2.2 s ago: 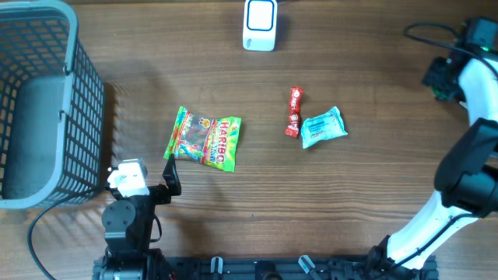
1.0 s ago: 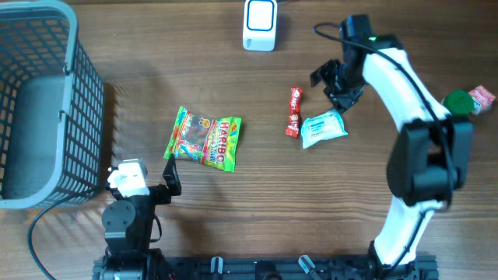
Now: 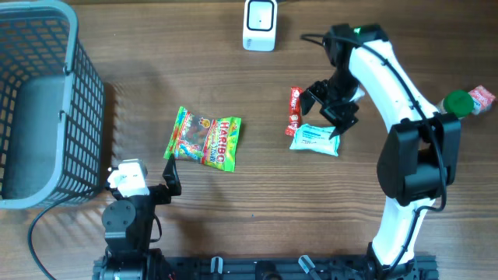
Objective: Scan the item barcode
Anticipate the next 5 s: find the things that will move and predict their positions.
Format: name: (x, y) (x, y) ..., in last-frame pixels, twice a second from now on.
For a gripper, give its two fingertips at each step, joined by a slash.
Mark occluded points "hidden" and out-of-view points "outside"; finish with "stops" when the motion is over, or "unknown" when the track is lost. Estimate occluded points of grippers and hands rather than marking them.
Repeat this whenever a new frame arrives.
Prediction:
light blue packet: (316, 139) (313, 136) (309, 130) (281, 100) (239, 98) (220, 105) (240, 85) (272, 52) (282, 25) (282, 24) (339, 45)
robot's right gripper: (306, 116)/(329, 138) (313, 127)/(325, 148) (307, 124)/(314, 134) (281, 90)/(285, 94) (218, 98)/(217, 94) (217, 107)/(214, 101) (252, 106)/(257, 106) (280, 34)/(287, 33) (275, 5)/(279, 2) (273, 25)/(276, 20) (298, 44)/(302, 40)

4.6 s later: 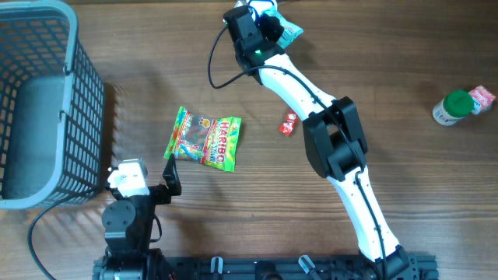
light blue packet: (282, 26) (353, 50) (416, 68) (442, 68) (444, 63) stops
red stick sachet: (294, 111) (294, 111) (294, 111) (294, 111) (294, 111) (294, 112) (295, 112) (293, 122) (292, 138) (295, 140) (296, 133)
robot's right gripper: (271, 24)/(274, 20) (315, 44)/(320, 41) (442, 51)/(448, 54) (393, 21)/(430, 36) (274, 84)/(305, 79) (286, 96)/(305, 90) (299, 104)/(307, 101) (302, 107)/(302, 107) (308, 138)/(308, 138) (306, 137)/(306, 137) (309, 119)/(310, 122)

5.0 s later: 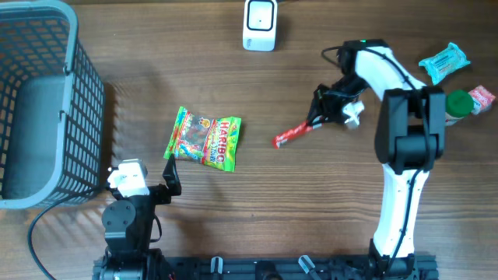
red stick sachet: (296, 133) (303, 117) (303, 117) (302, 119) (300, 120) (296, 122) (293, 124) hidden hidden (290, 122) (290, 128)
robot's right gripper: (309, 119)/(310, 122) (320, 71)/(326, 105) (300, 94)/(300, 94) (292, 113)/(293, 113) (287, 119)/(288, 119) (288, 120)/(288, 120) (288, 130)/(288, 130) (277, 141)/(277, 141) (279, 122)/(279, 122) (284, 131)/(284, 131) (288, 137)/(288, 137)

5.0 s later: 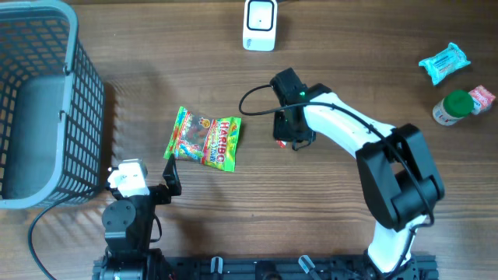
red stick sachet: (290, 128) (292, 131) (294, 134) (296, 137) (287, 122) (277, 106) (266, 67) (261, 4) (271, 5) (289, 9) (427, 63)
robot's right gripper: (288, 137)/(288, 137) (273, 118)/(308, 129) (283, 126)/(307, 138) (296, 126)/(310, 134) (300, 135)/(300, 136) (292, 82)/(292, 83) (294, 70)/(294, 71) outside outside outside (443, 31)/(443, 31)

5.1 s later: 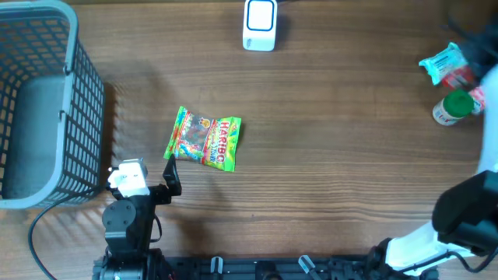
red stick sachet: (461, 76) (470, 113) (479, 149) (481, 156) stops
green Haribo candy bag: (204, 140) (204, 140) (204, 140) (204, 140) (206, 140) (209, 140) (225, 120) (224, 87) (204, 57) (201, 68) (221, 64)
robot's right gripper: outside outside (297, 64)/(331, 57) (212, 147)/(220, 115) (201, 163)/(204, 131) (211, 142)/(212, 141) (245, 135)/(246, 137) (210, 68)/(210, 68) (202, 74)/(201, 73) (198, 78)/(198, 77) (226, 83)/(225, 81)

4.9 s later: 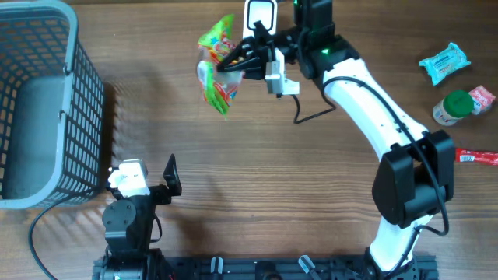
green Haribo candy bag: (218, 65) (235, 57) (249, 42) (261, 36) (318, 58) (397, 81) (406, 91) stops
robot's right gripper: (221, 75)/(221, 74) (238, 123)/(238, 122) (246, 18)/(247, 18) (250, 28)/(250, 28) (340, 47)/(341, 48) (404, 77)/(422, 82) (411, 17)/(459, 28) (490, 73)/outside outside (379, 113)/(430, 94) (361, 126)/(407, 101)

